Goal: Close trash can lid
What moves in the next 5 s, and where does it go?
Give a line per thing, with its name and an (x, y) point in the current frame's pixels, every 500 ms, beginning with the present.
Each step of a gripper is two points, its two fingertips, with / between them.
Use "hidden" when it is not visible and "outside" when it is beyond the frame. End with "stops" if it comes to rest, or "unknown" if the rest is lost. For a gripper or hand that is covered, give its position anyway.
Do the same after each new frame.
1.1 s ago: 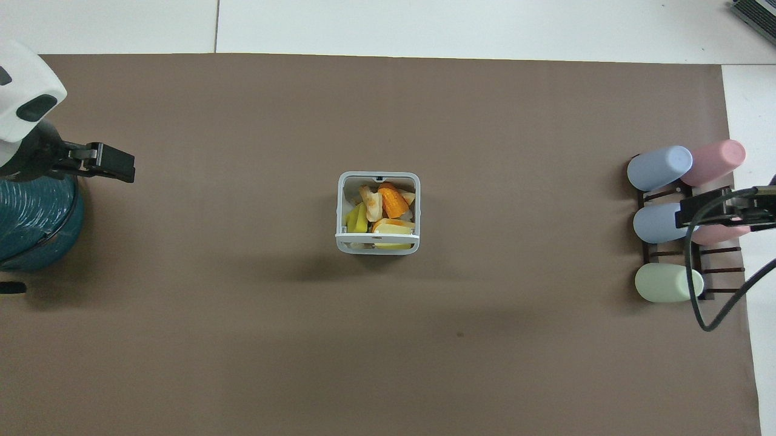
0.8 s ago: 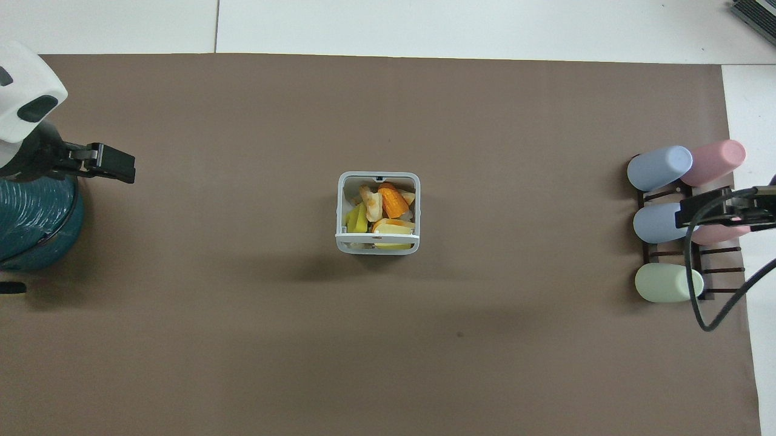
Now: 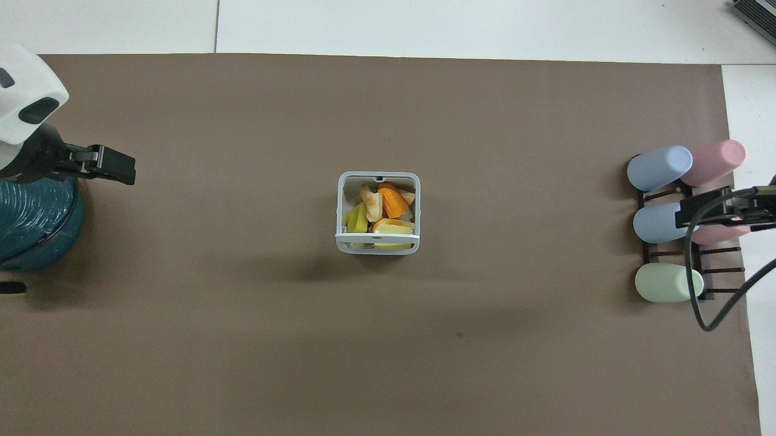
white trash can lid: (378, 241) (378, 241) (378, 241) (378, 241) (378, 241) (378, 241) (378, 238) (378, 233) (378, 221) (378, 214) (378, 212)
robot's left gripper: (127, 175)/(61, 172) (129, 179)/(63, 176) (161, 204)/(98, 199) (224, 230)/(197, 231) (271, 256)/(270, 257) (320, 277)/(319, 277) (348, 266)/(347, 267) (368, 238)/(368, 238) (376, 214)/(375, 214) (377, 202)/(377, 202) (385, 193)/(385, 193)

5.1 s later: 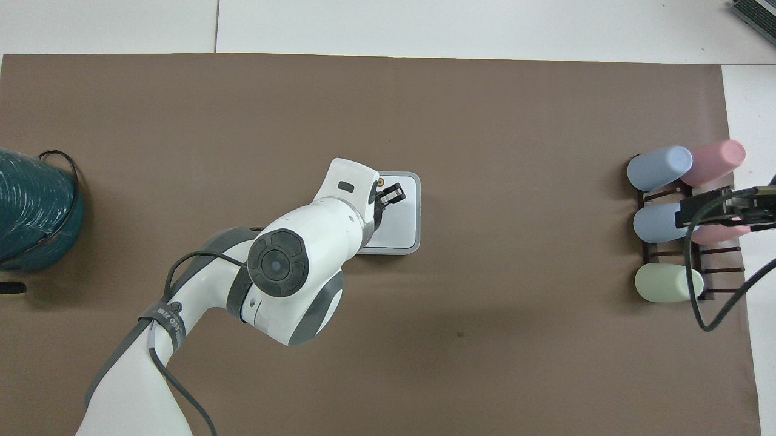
robot's left gripper: (385, 193)/(385, 193) (387, 191)/(386, 191) (368, 179)/(368, 179) (271, 168)/(270, 169) (158, 188)/(157, 188) (140, 213)/(111, 213) (118, 217)/(56, 216) (129, 212)/(60, 209) (119, 193)/(51, 193) (111, 181)/(43, 181) (106, 173)/(37, 173)

